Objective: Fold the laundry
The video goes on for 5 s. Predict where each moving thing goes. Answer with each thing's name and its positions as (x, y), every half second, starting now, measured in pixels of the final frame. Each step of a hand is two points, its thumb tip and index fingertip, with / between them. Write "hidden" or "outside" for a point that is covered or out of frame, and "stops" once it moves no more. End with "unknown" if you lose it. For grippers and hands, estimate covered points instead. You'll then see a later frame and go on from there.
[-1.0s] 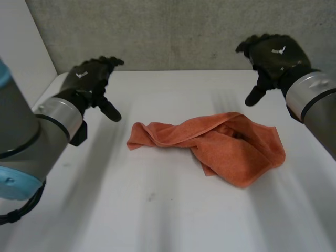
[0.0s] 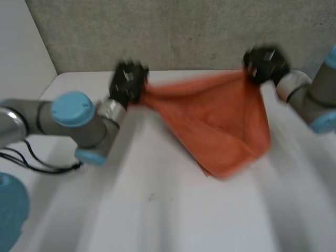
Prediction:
orange towel: (215, 115) (201, 118) (188, 121) (179, 123) (177, 123) (177, 123) (177, 123) (178, 121) (179, 119) (179, 123) (178, 128)
left robot hand: (141, 98)/(146, 82) (126, 114)/(132, 97) (111, 130)/(117, 113) (94, 121)/(99, 105) (88, 112)/(93, 98) (89, 113)/(93, 98) (89, 113)/(94, 99) (91, 125)/(97, 109) (94, 138)/(101, 121) (92, 151)/(101, 126) (86, 178)/(96, 147)
right robot hand: (251, 78)/(245, 66) (249, 108)/(245, 90) (248, 137)/(244, 114) (248, 155)/(243, 127) (242, 160)/(236, 135) (237, 156)/(233, 135) (238, 148)/(235, 128) (256, 141)/(253, 125) (277, 134)/(275, 123) (291, 133)/(289, 124) (293, 134)/(292, 125)

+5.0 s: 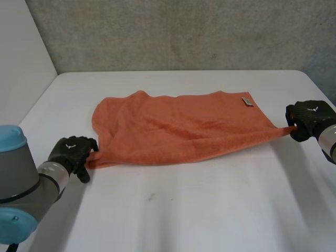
orange towel: (178, 129) (177, 128) (179, 140) (184, 151) (178, 58) (170, 43) (167, 126) (166, 130) stops
left robot hand: (86, 181)/(96, 150) (80, 156)/(87, 136) (50, 159)/(56, 138) (49, 169)/(52, 147) (28, 28)/(31, 19) (37, 55)/(36, 41) (69, 154)/(67, 127) (76, 163)/(81, 124) (76, 172)/(85, 141) (76, 176)/(87, 148) (77, 174)/(87, 148)
right robot hand: (293, 134)/(291, 125) (293, 135)/(291, 126) (311, 156)/(304, 147) (317, 166)/(310, 156) outside (315, 44)/(312, 35) (289, 133)/(287, 125) (295, 136)/(292, 127) (294, 138)/(291, 129) stops

